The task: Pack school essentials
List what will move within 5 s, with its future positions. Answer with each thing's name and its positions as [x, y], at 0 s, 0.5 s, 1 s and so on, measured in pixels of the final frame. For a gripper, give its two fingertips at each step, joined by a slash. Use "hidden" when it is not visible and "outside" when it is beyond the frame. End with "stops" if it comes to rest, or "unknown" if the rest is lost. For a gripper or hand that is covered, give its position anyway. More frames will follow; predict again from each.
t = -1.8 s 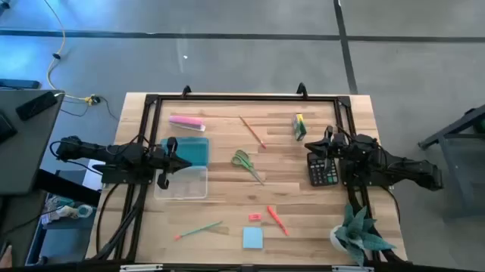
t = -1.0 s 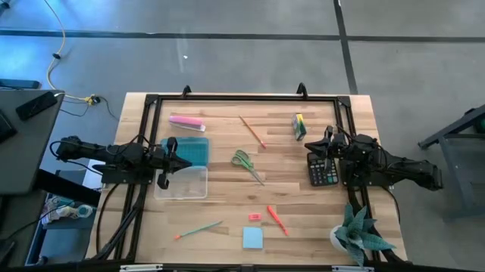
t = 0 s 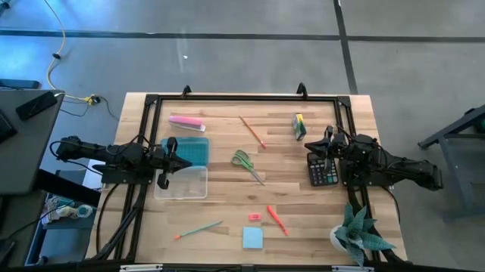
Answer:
robot's left gripper: [192, 165]/[192, 165] [192, 166]/[192, 166] [193, 158]/[192, 166] [188, 155]/[186, 163] [191, 150]/[190, 159] [192, 179]/[190, 188] [178, 211]/[177, 220] [172, 227]/[172, 236] [176, 235]/[176, 244] [178, 232]/[179, 241] [179, 232]/[180, 238]

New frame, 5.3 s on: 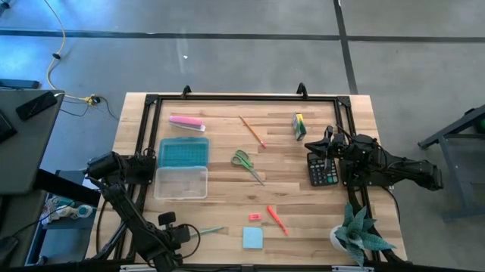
teal pencil with orange eraser: [199, 233] [202, 225] hidden [171, 181] [175, 182] [181, 184] [186, 187] stops
robot's left gripper: [180, 235]/[181, 236] [184, 230]/[185, 231] [169, 200]/[169, 201] [153, 189]/[153, 190] [161, 183]/[161, 185] [166, 184]/[166, 186] [168, 183]/[170, 190] [180, 182]/[181, 189] [217, 198]/[217, 205] [228, 203]/[227, 211] [224, 183]/[224, 190]

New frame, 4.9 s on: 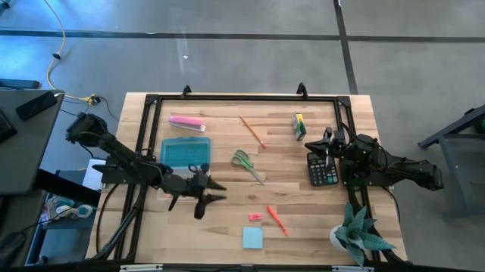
robot's left gripper: [226, 190]/[226, 197] [218, 171]/[218, 178] stops
robot's right gripper: [305, 145]/[305, 145] [309, 133]/[309, 133] [317, 122]/[318, 120] [305, 125]/[307, 120] [289, 130]/[294, 125] [273, 137]/[278, 132] [262, 142]/[267, 137] [262, 147]/[266, 142] [262, 147]/[266, 142] [263, 147]/[264, 145] [266, 145]/[266, 144]

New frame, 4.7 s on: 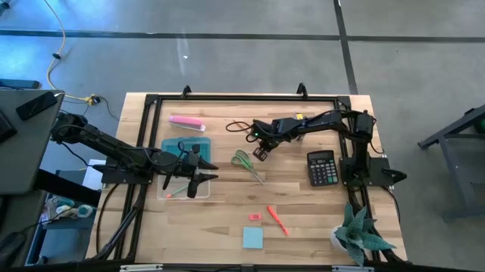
orange pencil with pink eraser: [251, 134] [248, 137] [244, 141] [240, 147] [236, 154] [228, 159] [219, 164] [212, 167] [212, 165] [213, 162] [213, 160]
robot's left gripper: [218, 170]/[218, 176] [217, 170]/[217, 177] [218, 166]/[218, 172] [217, 165]/[218, 173] [220, 160]/[221, 171] [220, 160]/[219, 173] [213, 160]/[211, 175] [213, 159]/[210, 173] [213, 164]/[212, 166] [215, 163]/[215, 164] [223, 158]/[223, 159]
robot's right gripper: [264, 146]/[264, 146] [265, 146]/[265, 146] [259, 155]/[259, 155] [252, 164]/[253, 164] [255, 159]/[255, 159] [250, 168]/[250, 167] [240, 175]/[240, 174] [233, 173]/[233, 172] [233, 172]/[232, 171] [233, 168]/[233, 165] [242, 168]/[243, 156]

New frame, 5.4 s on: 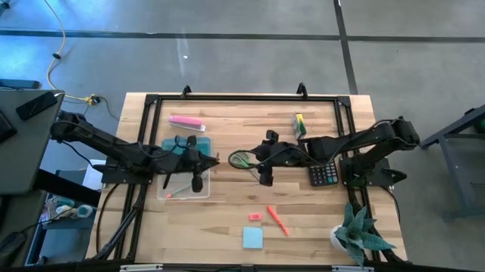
orange pencil with pink eraser: [211, 161] [202, 169] [192, 178] [183, 186] stops
robot's left gripper: [219, 161]/[219, 162] [198, 170]/[199, 170] [186, 180]/[186, 181] [185, 183]/[186, 184] [180, 182]/[180, 184] [180, 182]/[181, 185] [182, 180]/[183, 186] [191, 181]/[193, 187] [198, 195]/[199, 201] [196, 201]/[197, 207] [195, 194]/[196, 201]
robot's right gripper: [248, 163]/[250, 152] [250, 162]/[252, 151] [250, 161]/[252, 150] [250, 158]/[252, 147] [250, 156]/[253, 146] [250, 157]/[253, 146] [253, 157]/[256, 147] [264, 172]/[265, 162] [267, 188]/[268, 177] [261, 208]/[260, 197] [260, 214]/[258, 203]

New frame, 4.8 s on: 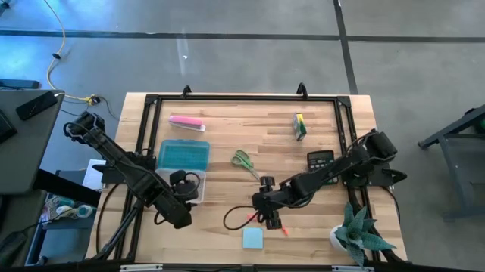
teal pencil with orange eraser: [183, 189] [183, 189] [183, 189] [183, 189] [183, 189] [183, 189] [183, 189] [183, 189] [183, 189] [184, 189] [194, 193]
orange pencil with pink eraser: [182, 187] [182, 187] [182, 187] [182, 187] [182, 187] [182, 187] [182, 187] [182, 187] [182, 187] [183, 188] [192, 191]
clear pencil case with teal lid: [181, 171] [181, 171] [181, 171] [181, 171] [181, 171] [181, 171] [181, 171] [181, 171] [181, 171] [182, 170] [194, 172]
pink pencil sharpener: [255, 217] hidden hidden hidden hidden hidden hidden hidden hidden [254, 181] [254, 178]
robot's left gripper: [196, 198]/[196, 205] [191, 188]/[192, 195] [190, 183]/[191, 189] [188, 185]/[189, 191] [187, 188]/[188, 194] [186, 188]/[187, 194] [179, 189]/[180, 196] [182, 185]/[183, 191] [192, 176]/[194, 181] [196, 178]/[199, 182] [209, 181]/[212, 185]
robot's right gripper: [259, 213]/[257, 202] [258, 219]/[256, 208] [257, 222]/[254, 212] [258, 218]/[257, 212] [259, 217]/[258, 214] [259, 218]/[258, 215] [256, 215]/[255, 212] [252, 209]/[251, 205] [253, 195]/[253, 191] [255, 183]/[255, 179] [255, 180]/[255, 176]

